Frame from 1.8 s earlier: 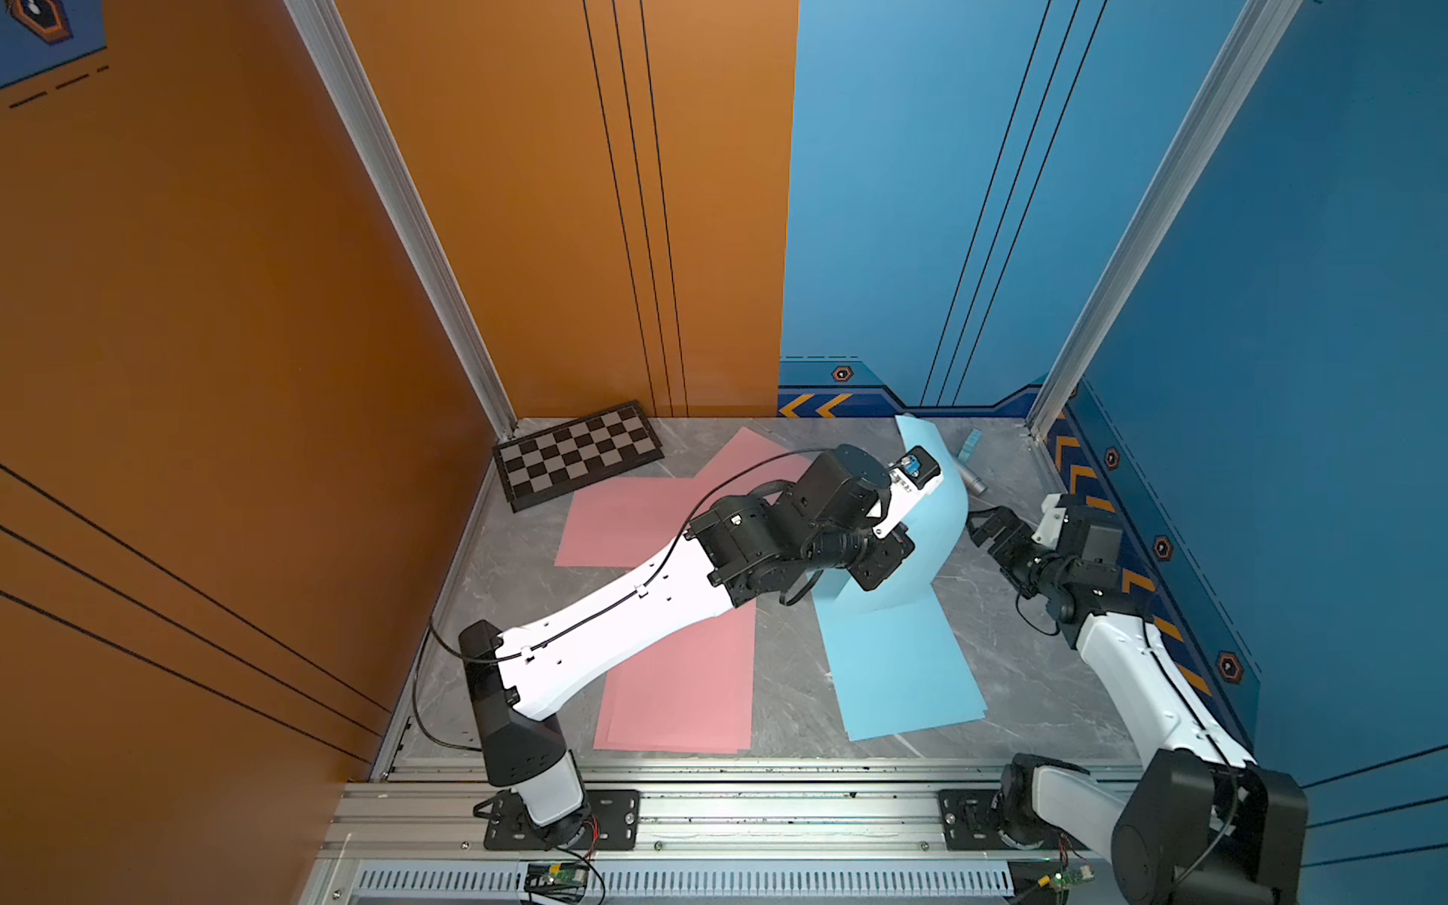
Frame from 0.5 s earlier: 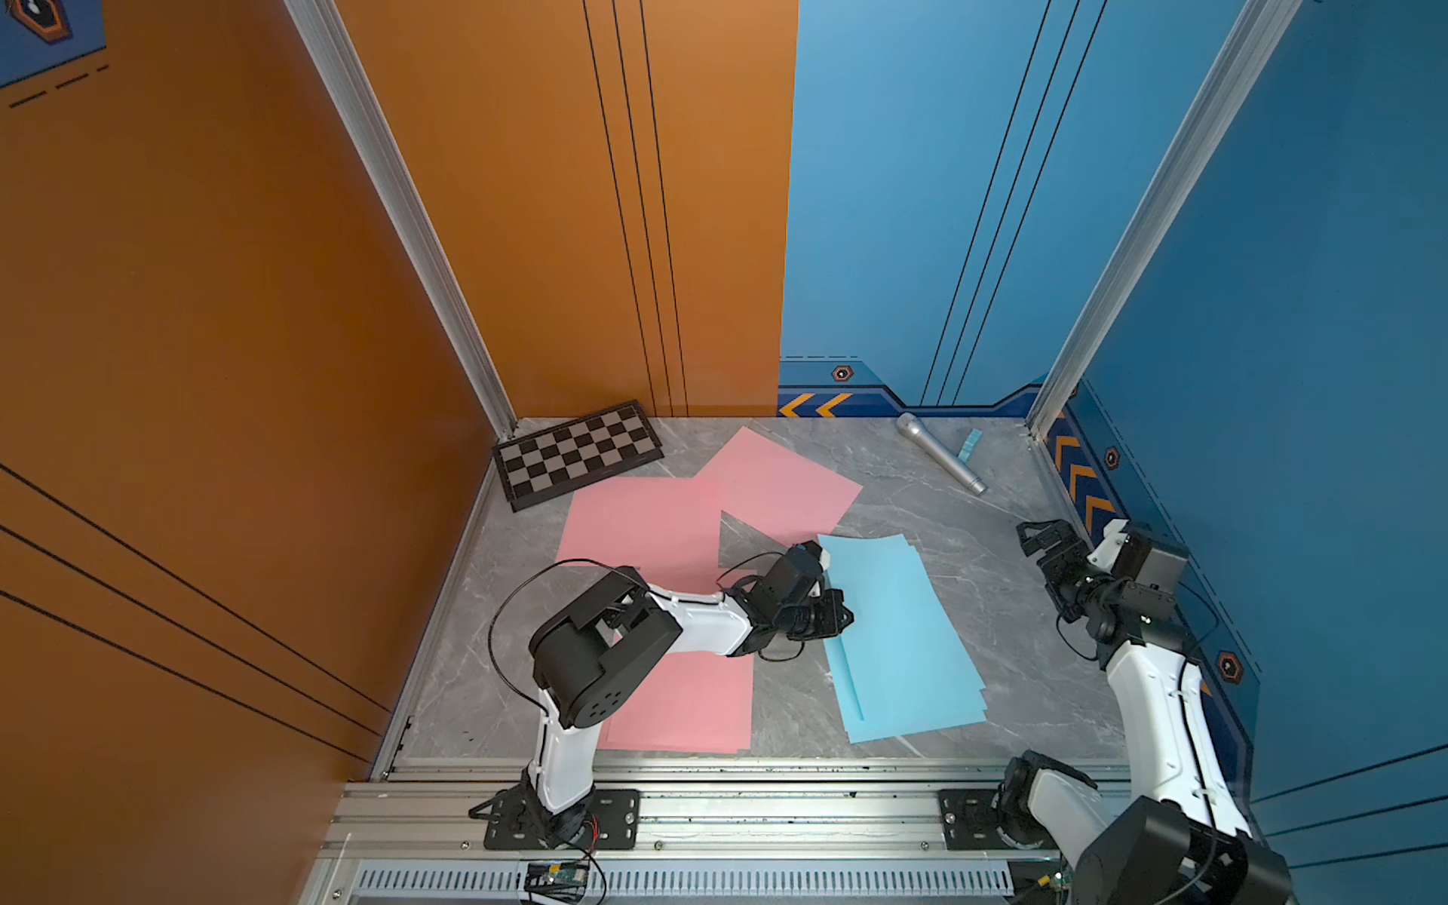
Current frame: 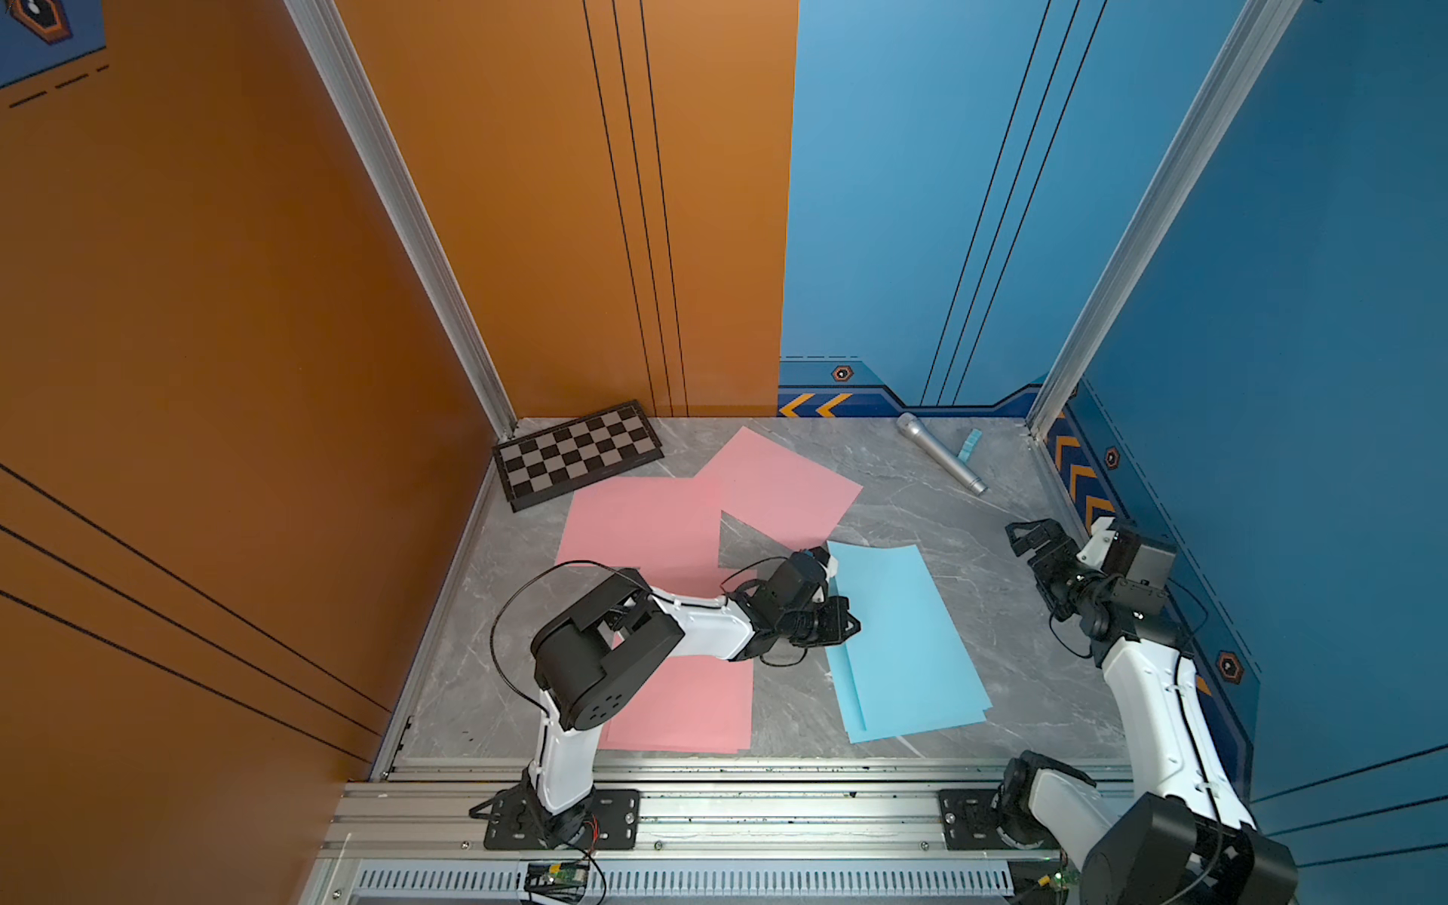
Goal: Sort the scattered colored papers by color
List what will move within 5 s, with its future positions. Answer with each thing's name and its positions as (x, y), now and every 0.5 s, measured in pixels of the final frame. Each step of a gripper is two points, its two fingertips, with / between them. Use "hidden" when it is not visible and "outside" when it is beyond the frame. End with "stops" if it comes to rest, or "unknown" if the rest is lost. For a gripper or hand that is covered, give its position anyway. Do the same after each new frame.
robot's left gripper: (859, 629)/(860, 628) (850, 635)/(853, 635) (820, 625)/(867, 626) (770, 602)/(827, 611) (690, 557)/(744, 549) (725, 536)/(769, 516) (744, 529)/(780, 501) (743, 525)/(776, 494) (750, 520)/(781, 489) (758, 511)/(788, 480) (760, 510)/(789, 479)
robot's right gripper: (1009, 527)/(1036, 572) (1005, 527)/(1032, 573) (1002, 527)/(1030, 572) (973, 532)/(1003, 574) (874, 517)/(913, 543) (824, 475)/(863, 490) (796, 457)/(834, 463) (789, 458)/(825, 463) (788, 474)/(821, 480) (803, 496)/(833, 499) (809, 496)/(825, 502)

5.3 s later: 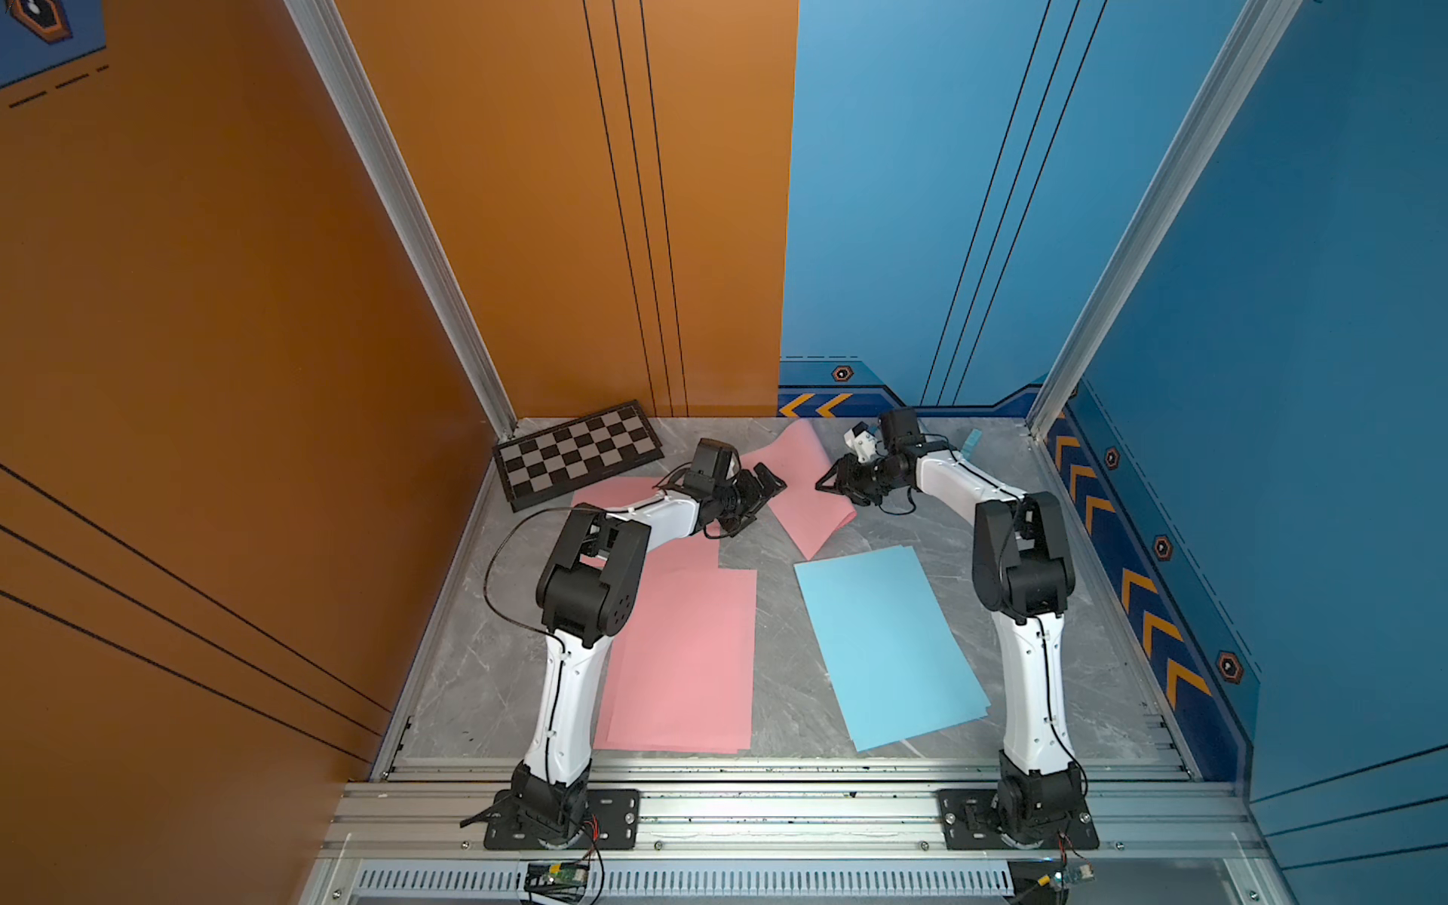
pink paper sheet: (799, 486) (814, 465) (823, 428) (832, 430) (836, 421) (840, 418) (844, 423) (848, 431) (826, 466) (815, 497) (804, 474)
robot's left gripper: (755, 516)/(785, 485) (769, 499)/(791, 467) (793, 481)/(804, 448) (811, 445)/(814, 428) (809, 453)/(813, 431) (826, 430)/(828, 418) (821, 434)/(821, 433) (830, 426)/(830, 426) (828, 469)/(829, 469) (825, 456)/(826, 456) (816, 438)/(817, 438)
robot's right gripper: (817, 485)/(830, 492) (824, 466)/(833, 474) (840, 432)/(846, 440) (847, 436)/(851, 445) (860, 417)/(863, 425) (860, 426)/(862, 435) (862, 434)/(865, 442) (868, 437)/(881, 461) (889, 450)/(902, 475) (895, 434)/(893, 453) (844, 449)/(838, 469)

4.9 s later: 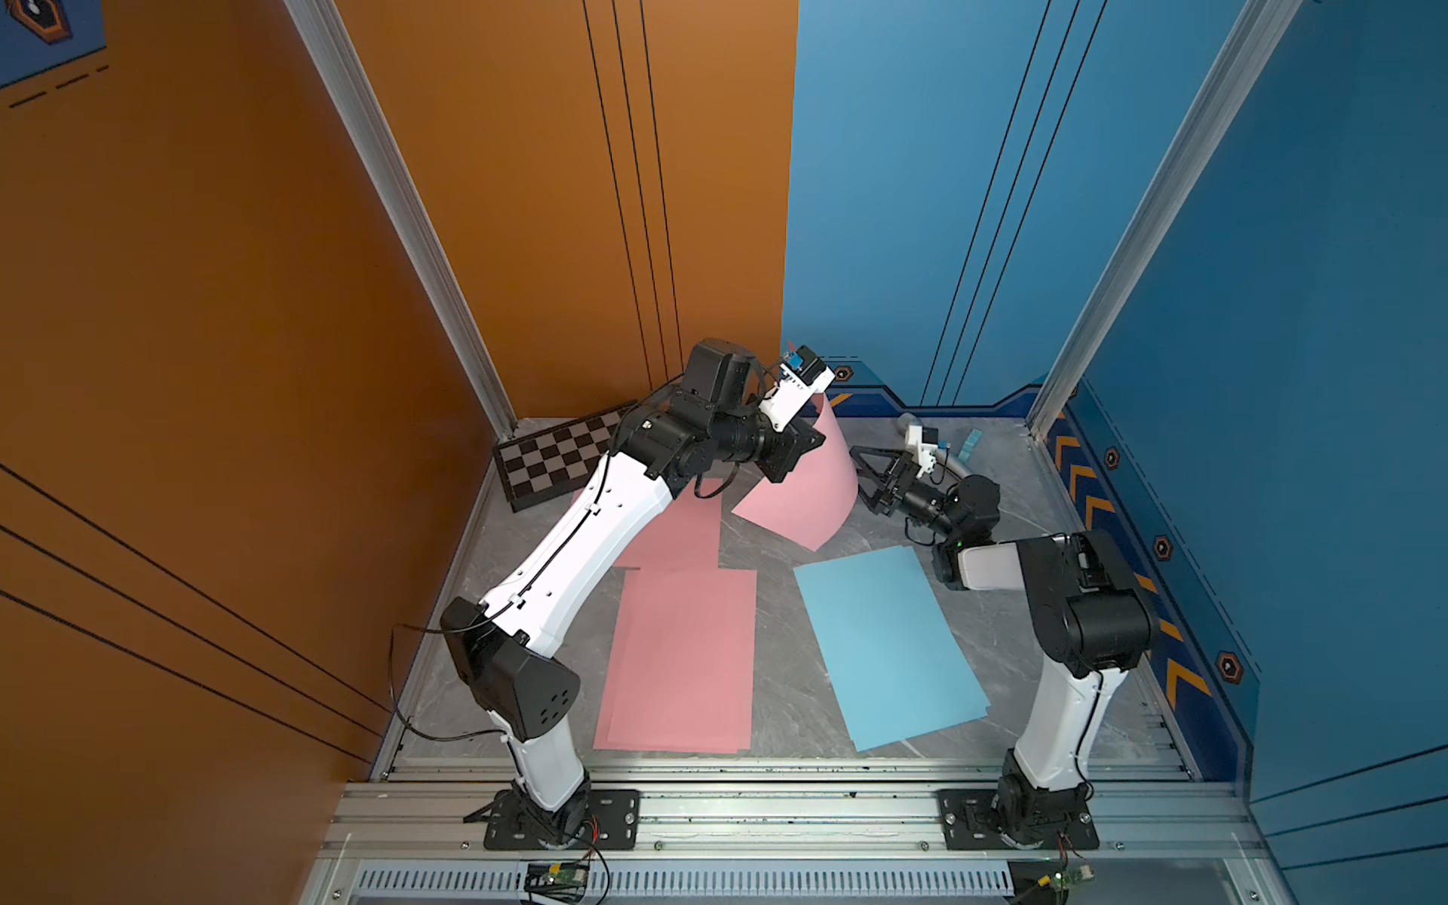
pink paper sheet: (806, 475) (796, 467) (787, 459) (790, 455) (787, 448) (792, 450) (826, 452) (771, 513) (683, 572) (681, 622) (674, 656)
robot's left gripper: (821, 439)/(821, 440) (791, 425)/(792, 426) (784, 437)/(785, 438) (772, 447)/(773, 447) (754, 438)/(755, 438) (736, 439)/(753, 441) (657, 464)/(709, 457) (586, 517)/(643, 499) (543, 540)/(593, 506) (540, 539)/(587, 503) (550, 547)/(595, 511)
robot's right gripper: (852, 450)/(846, 471) (842, 436)/(831, 459) (843, 433)/(834, 451) (854, 431)/(848, 441) (856, 429)/(851, 437) (852, 435)/(852, 435) (829, 417)/(829, 417) (777, 482)/(778, 482) (689, 580)/(691, 579) (717, 564)/(718, 563) (718, 610)/(720, 611)

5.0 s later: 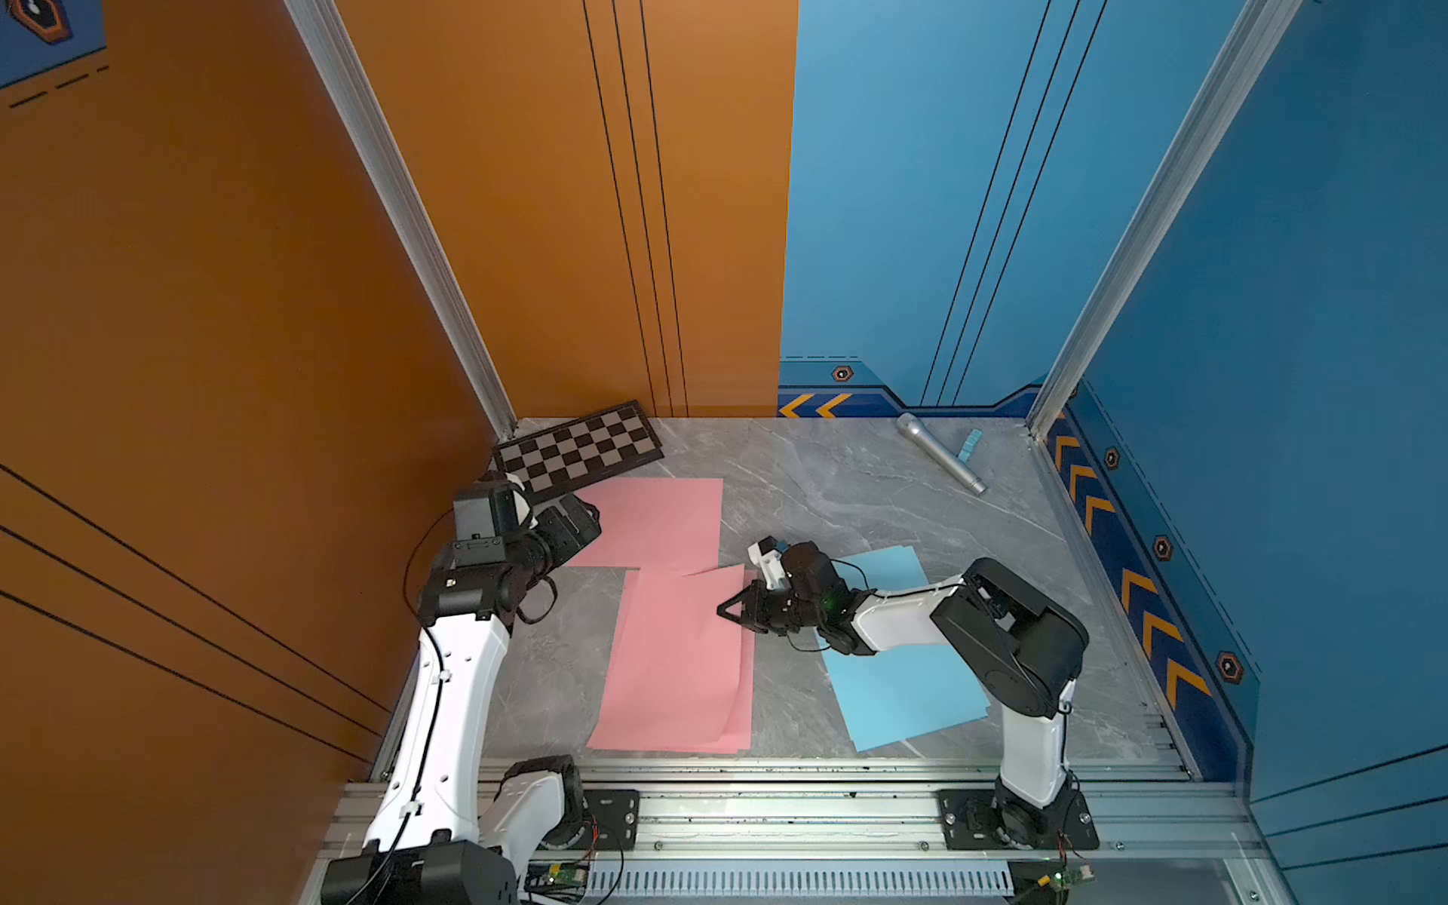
pink paper sheet: (645, 520) (645, 520) (645, 520) (645, 520) (645, 520) (645, 520) (645, 520) (645, 520) (655, 519) (707, 509) (732, 507)
robot's left gripper: (550, 547)/(595, 511) (553, 549)/(598, 513) (556, 549)/(600, 513) (558, 548)/(602, 512) (561, 549)/(604, 513) (565, 551)/(608, 516) (585, 554)/(629, 522) (639, 527)/(681, 504) (681, 515)/(722, 496) (745, 499)/(784, 482) (745, 472)/(786, 454)
robot's right gripper: (718, 610)/(720, 611) (714, 602)/(715, 602) (712, 602)/(724, 608) (706, 569)/(738, 572) (721, 591)/(747, 593) (726, 600)/(764, 599) (744, 548)/(788, 552) (767, 531)/(809, 540) (803, 517)/(841, 532) (819, 507)/(856, 525) (831, 479)/(866, 500)

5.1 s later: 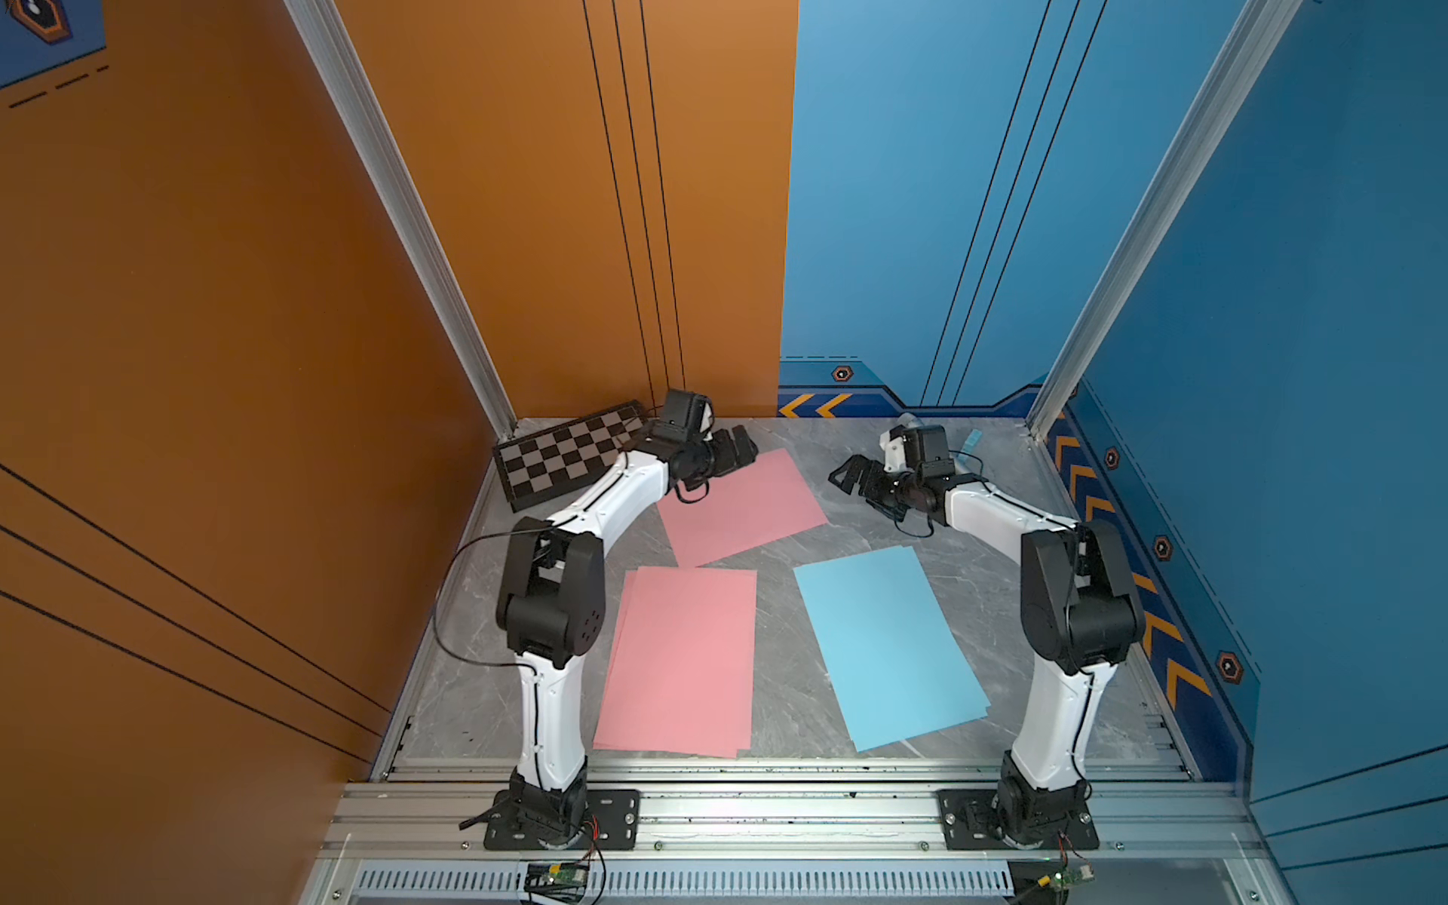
pink paper sheet: (738, 507) (738, 507) (738, 507) (740, 498) (745, 496) (753, 495) (777, 456) (800, 411) (802, 410) (809, 406) (814, 406)
robot's left gripper: (714, 470)/(755, 450) (638, 524)/(678, 496) (652, 533)/(689, 504) (678, 517)/(713, 488) (691, 509)/(724, 481) (688, 512)/(723, 482) (727, 532)/(759, 500) (761, 521)/(779, 486) (775, 511)/(777, 478) (785, 496)/(780, 463) (787, 508)/(782, 474)
robot's right gripper: (830, 477)/(866, 498) (805, 473)/(838, 490) (787, 475)/(819, 490) (773, 478)/(803, 493) (773, 488)/(794, 500) (778, 489)/(788, 499) (789, 453)/(797, 461) (781, 418)/(790, 425) (784, 425)/(794, 429) (799, 412)/(809, 416) (807, 411)/(817, 415)

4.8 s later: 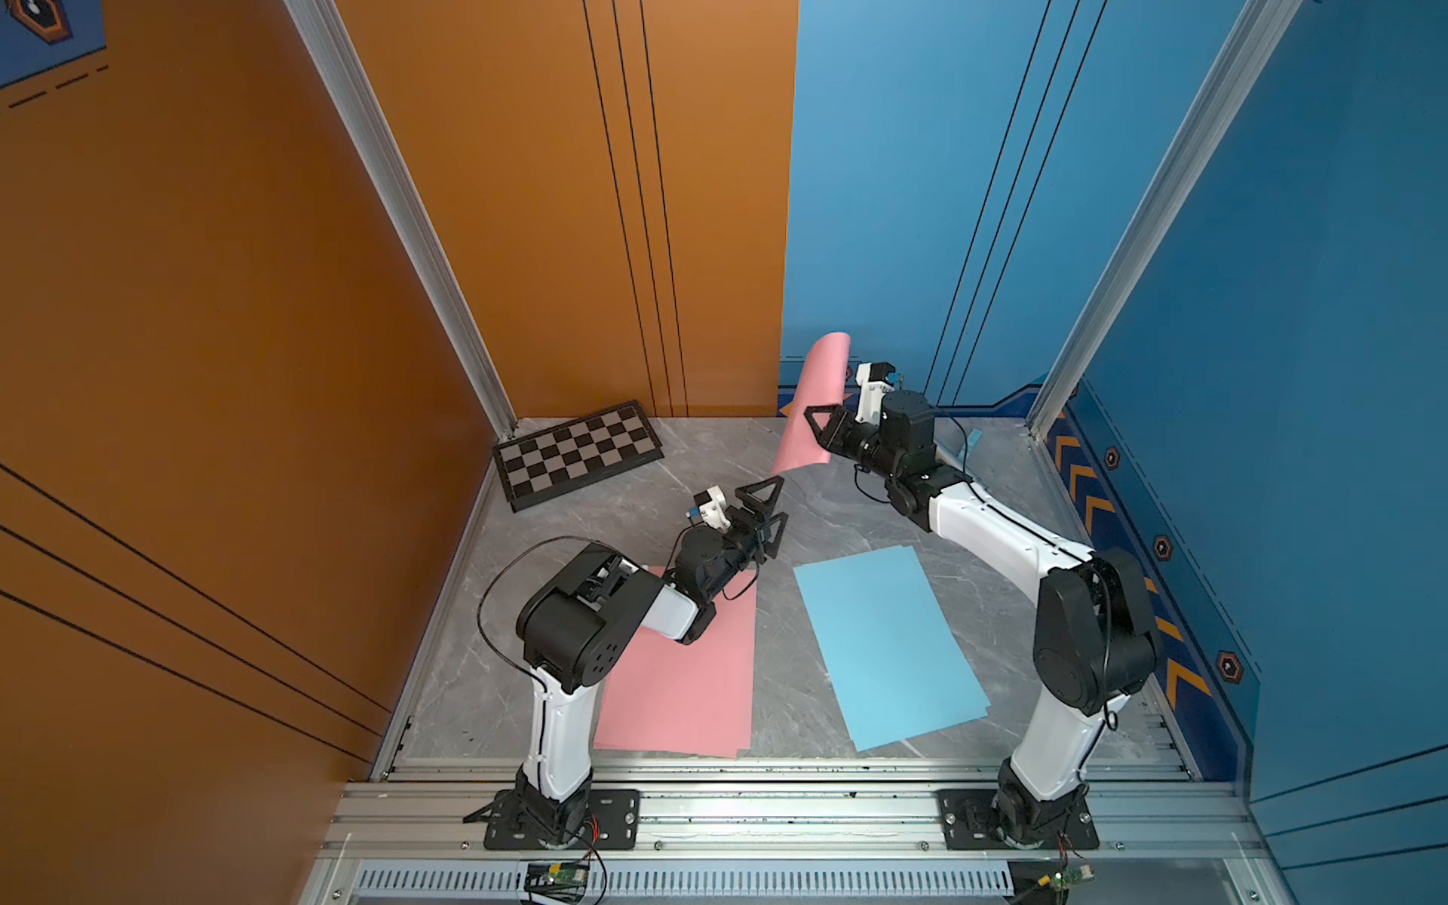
pink paper sheet: (812, 403) (818, 410) (826, 419) (832, 428) (825, 439) (799, 477) (767, 520) (776, 508) (784, 502) (786, 511) (770, 502)
robot's left gripper: (786, 514)/(783, 480) (803, 475)/(791, 442) (806, 467)/(797, 446) (797, 448)/(797, 447) (791, 430)/(791, 429) (789, 469)/(790, 469) (771, 488)/(772, 489) (788, 491)/(789, 491) (793, 491)/(793, 492) (787, 481)/(787, 482) (764, 487)/(764, 488)
robot's right gripper: (807, 410)/(817, 414) (809, 418)/(818, 423) (818, 426)/(828, 430) (831, 435)/(841, 439) (851, 434)/(881, 450) (873, 454)/(905, 472) (853, 479)/(884, 496) (832, 493)/(850, 512) (825, 482)/(833, 495) (836, 471)/(832, 484) (818, 465)/(807, 483)

